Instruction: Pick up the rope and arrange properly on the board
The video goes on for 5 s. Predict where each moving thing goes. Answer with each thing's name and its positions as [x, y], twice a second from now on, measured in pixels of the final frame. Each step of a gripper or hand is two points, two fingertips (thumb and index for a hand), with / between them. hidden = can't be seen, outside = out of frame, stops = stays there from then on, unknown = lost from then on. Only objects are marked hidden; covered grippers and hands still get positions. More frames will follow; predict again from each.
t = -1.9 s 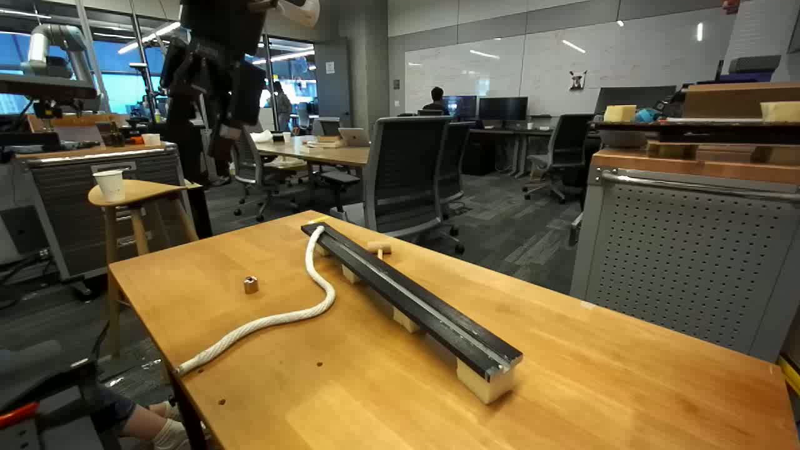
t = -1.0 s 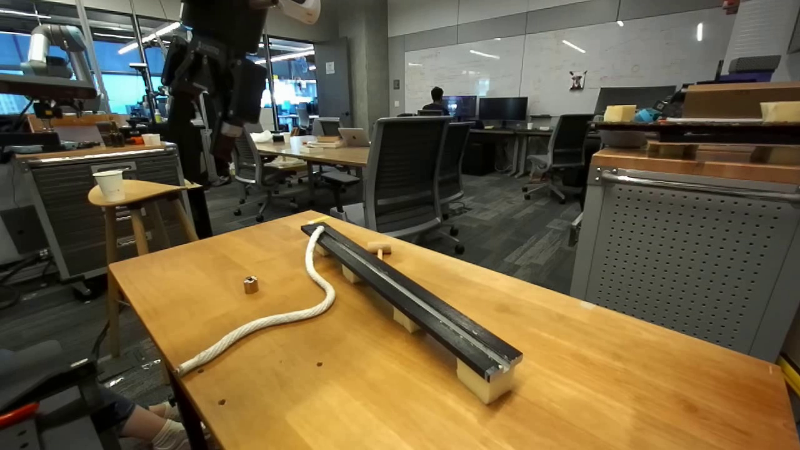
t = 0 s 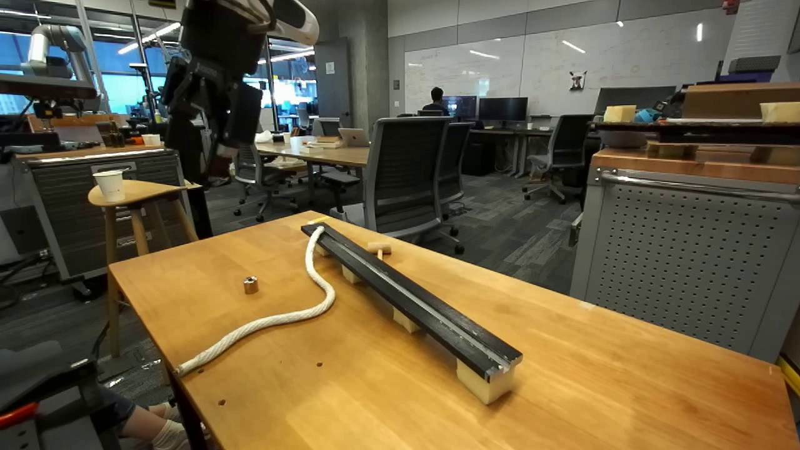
gripper: [215, 176]/[176, 152] [253, 207]/[222, 187] [235, 233]/[204, 218] [265, 229]/[232, 218] [266, 234]/[233, 223] [261, 259]/[229, 246] [245, 312]/[213, 295] [229, 364]/[197, 342] [218, 366]/[190, 343] [221, 358]/[209, 350] [226, 357]/[221, 357]

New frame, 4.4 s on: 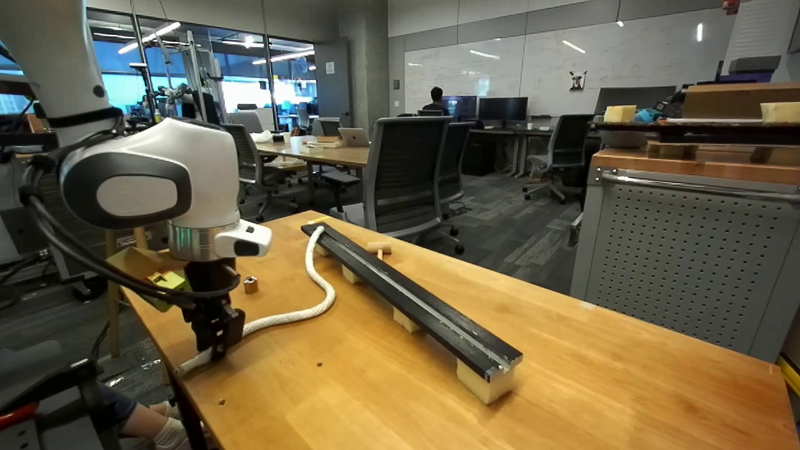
white rope: [282, 315] [294, 313] [306, 311] [322, 299] [342, 280] [354, 281] [367, 279] [377, 280] [384, 278] [389, 275] [390, 275]
human hand: outside outside outside outside [7, 197]/[21, 215] [12, 206]/[26, 224] [13, 217]/[25, 230] [18, 221]/[28, 233] [16, 212]/[25, 225] [12, 206]/[20, 219] outside
gripper: [220, 358]/[204, 347] [224, 356]/[219, 355] [235, 374]/[229, 374] [310, 337]/[303, 337] [363, 297]/[357, 298] [420, 297]/[413, 298] [449, 307]/[442, 308] [423, 337]/[416, 339] [445, 326]/[438, 328] [451, 318]/[445, 321] [451, 319]/[444, 321]

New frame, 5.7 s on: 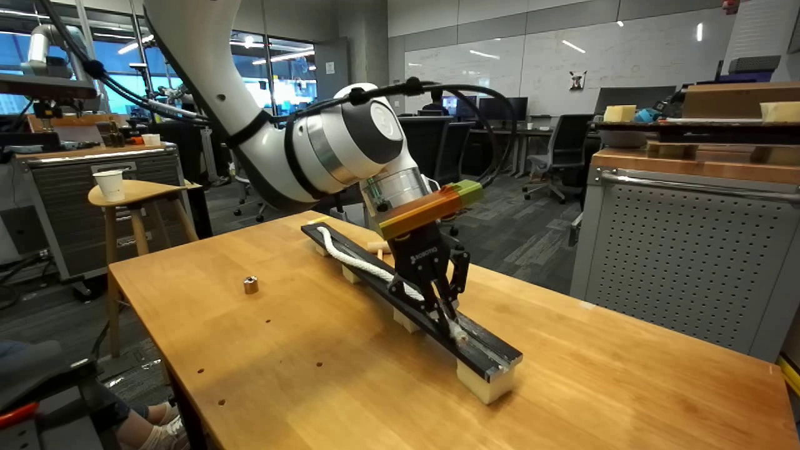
white rope: [394, 279] [402, 281] [408, 282] [412, 285] [419, 293] [420, 297] [422, 301] stops
long black board on blocks: [406, 297] [407, 297] [410, 299] [414, 302] [424, 308] stops
gripper: [456, 327]/[450, 330] [475, 327]/[470, 330] [494, 326]/[489, 329] [500, 333]/[495, 337] [508, 350]/[502, 354] [505, 353]/[499, 356] [517, 349]/[492, 363] [538, 341]/[482, 370] [542, 344]/[488, 369] [550, 364]/[529, 373] [560, 381]/[553, 384]

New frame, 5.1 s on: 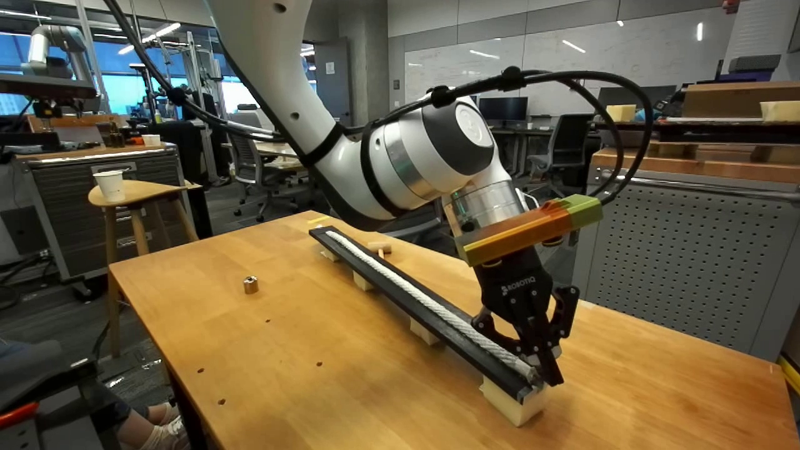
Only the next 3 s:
gripper: [559, 381]/[554, 383] [562, 373]/[561, 374] [572, 330]/[535, 346] [542, 274]/[480, 301] [438, 277]/[371, 284] [389, 281]/[319, 275] [388, 282]/[318, 276]

